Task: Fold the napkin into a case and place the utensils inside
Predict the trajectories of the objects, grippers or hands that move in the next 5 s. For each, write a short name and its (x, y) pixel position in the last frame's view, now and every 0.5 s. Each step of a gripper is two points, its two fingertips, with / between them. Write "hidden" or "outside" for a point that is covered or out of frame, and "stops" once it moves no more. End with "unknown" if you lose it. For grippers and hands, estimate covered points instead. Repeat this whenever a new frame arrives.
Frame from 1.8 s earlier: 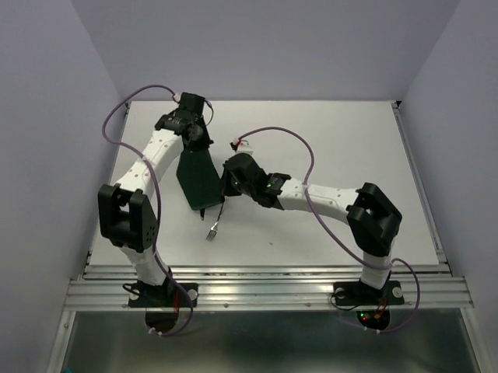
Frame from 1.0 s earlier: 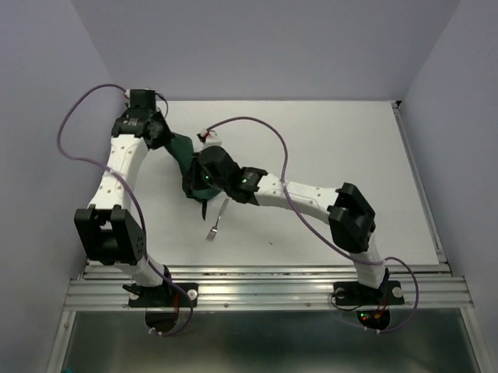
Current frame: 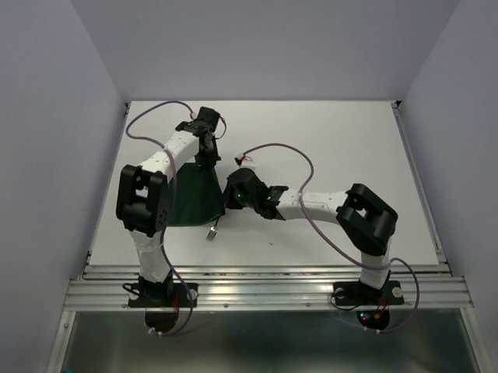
dark green napkin: (193, 194) (225, 194) (242, 195) (259, 197) (265, 197) (268, 190) (271, 187) (272, 186) (272, 189) (271, 194) (269, 198)
robot's left gripper: (210, 165)/(210, 165) (246, 165)/(246, 165) (267, 167)/(267, 167) (280, 170)/(280, 170) (287, 171)/(287, 171) (274, 160)/(289, 158) (278, 159)/(298, 158) (272, 136)/(290, 135) (251, 171)/(251, 171) (253, 166)/(253, 166) (289, 163)/(300, 165)
robot's right gripper: (218, 203)/(218, 203) (251, 202)/(251, 202) (275, 203)/(275, 203) (289, 204)/(289, 204) (296, 205)/(296, 205) (304, 222)/(313, 224) (303, 210)/(315, 213) (309, 185)/(318, 188) (305, 186)/(305, 186) (300, 214)/(301, 214) (321, 197)/(325, 199)

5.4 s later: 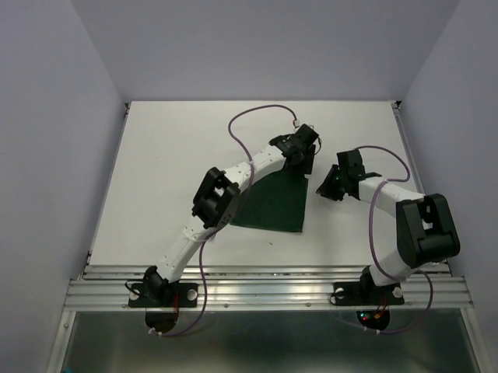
robot's left gripper: (293, 170)/(307, 172) (297, 172)/(303, 172) (301, 173)/(301, 173) (303, 172)/(303, 172) (305, 174)/(305, 174) (298, 173)/(307, 173) (287, 151)/(298, 152) (232, 167)/(250, 164) (236, 170)/(249, 169) (237, 173)/(249, 172) (236, 166)/(244, 165)
robot's right gripper: (317, 191)/(320, 193) (312, 188)/(315, 191) (308, 181)/(311, 184) (307, 179)/(307, 179) (306, 178)/(306, 178) (313, 183)/(315, 185) (309, 201)/(318, 207) (299, 227)/(308, 232) (305, 231)/(305, 231) (313, 224)/(313, 224) (300, 179)/(300, 179)

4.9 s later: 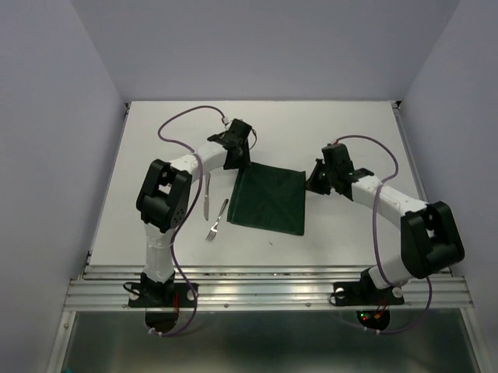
dark green napkin: (269, 198) (275, 196) (280, 194) (282, 194) (282, 194) (279, 192) (282, 199) (285, 206) stops
robot's left gripper: (235, 167)/(245, 166) (244, 158)/(247, 158) (245, 164)/(249, 163) (231, 156)/(242, 154) (189, 161)/(201, 157) (192, 172)/(204, 168) (211, 177)/(230, 169) (229, 190)/(246, 178) (238, 191)/(250, 179) (248, 188)/(249, 188) (246, 192)/(246, 192)
robot's right gripper: (303, 187)/(303, 187) (299, 174)/(299, 174) (304, 167)/(304, 167) (273, 166)/(288, 168) (241, 173)/(262, 171) (249, 172)/(251, 172) (252, 184)/(252, 184) (248, 191)/(248, 191) (247, 192)/(247, 192) (245, 192)/(249, 192) (243, 190)/(265, 187)

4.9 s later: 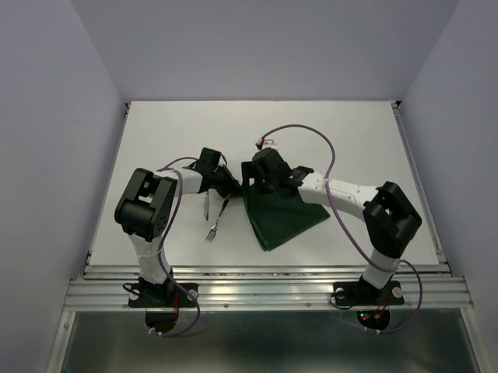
dark green napkin: (283, 209) (282, 208) (281, 205) (279, 208) (271, 208) (265, 208) (265, 208) (265, 208) (265, 207) (266, 207) (269, 205)
robot's left gripper: (247, 192)/(247, 192) (242, 194)/(242, 194) (241, 196)/(241, 196) (237, 194)/(237, 194) (228, 196)/(228, 196) (225, 199)/(225, 199) (227, 196)/(227, 196) (228, 196)/(228, 196) stops
robot's right gripper: (243, 187)/(265, 185) (244, 232)/(265, 223) (258, 229)/(259, 229) (255, 227)/(255, 227) (252, 229)/(252, 229) (248, 234)/(254, 233) (232, 209)/(249, 201) (229, 211)/(245, 202) (237, 203)/(240, 201) (235, 201)/(241, 198) (241, 200)/(241, 200)

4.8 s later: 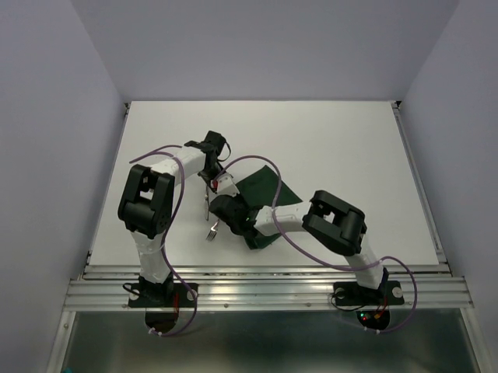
dark green napkin: (266, 207) (273, 203) (273, 201) (274, 200) (274, 199) (275, 198) (277, 197) stops
robot's left gripper: (230, 195)/(230, 195) (228, 201)/(239, 192) (221, 200)/(239, 187) (218, 202)/(234, 190) (229, 195)/(232, 193) (239, 189)/(239, 189) (241, 189)/(241, 189) (240, 190)/(240, 190) (240, 189)/(240, 189) (243, 185)/(243, 185) (245, 181)/(245, 181)
robot's right gripper: (238, 200)/(238, 200) (244, 201)/(244, 201) (248, 199)/(248, 199) (245, 199)/(245, 199) (241, 204)/(241, 204) (242, 205)/(242, 205) (236, 200)/(246, 202) (248, 203)/(262, 204) (280, 199)/(300, 201) (286, 218)/(301, 220) (283, 220)/(292, 221)

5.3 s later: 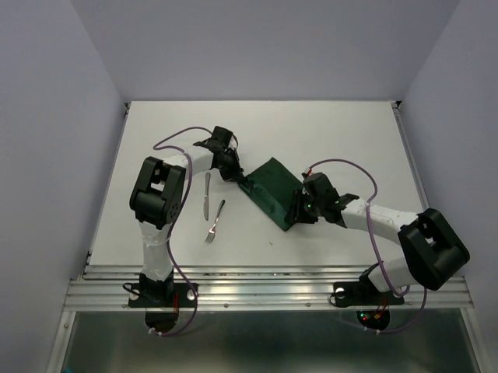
dark green napkin: (278, 194) (278, 194) (278, 191) (278, 190) (281, 193) (284, 196) (286, 199) stops
robot's left gripper: (245, 181)/(245, 181) (245, 181)/(245, 181) (245, 181)/(245, 181) (246, 181)/(246, 181) (247, 180)/(247, 180) (253, 176)/(253, 176) (257, 177)/(257, 177) (262, 177)/(262, 177) (262, 176)/(262, 176) (263, 174)/(263, 174) (254, 169)/(254, 169)
robot's right gripper: (283, 220)/(291, 221) (285, 222)/(287, 222) (290, 215)/(290, 215) (292, 216)/(304, 217) (298, 186)/(316, 188) (307, 191)/(310, 191) (303, 209)/(310, 211) (293, 199)/(309, 202) (272, 214)/(273, 214) (279, 213)/(279, 213) (276, 211)/(276, 211)

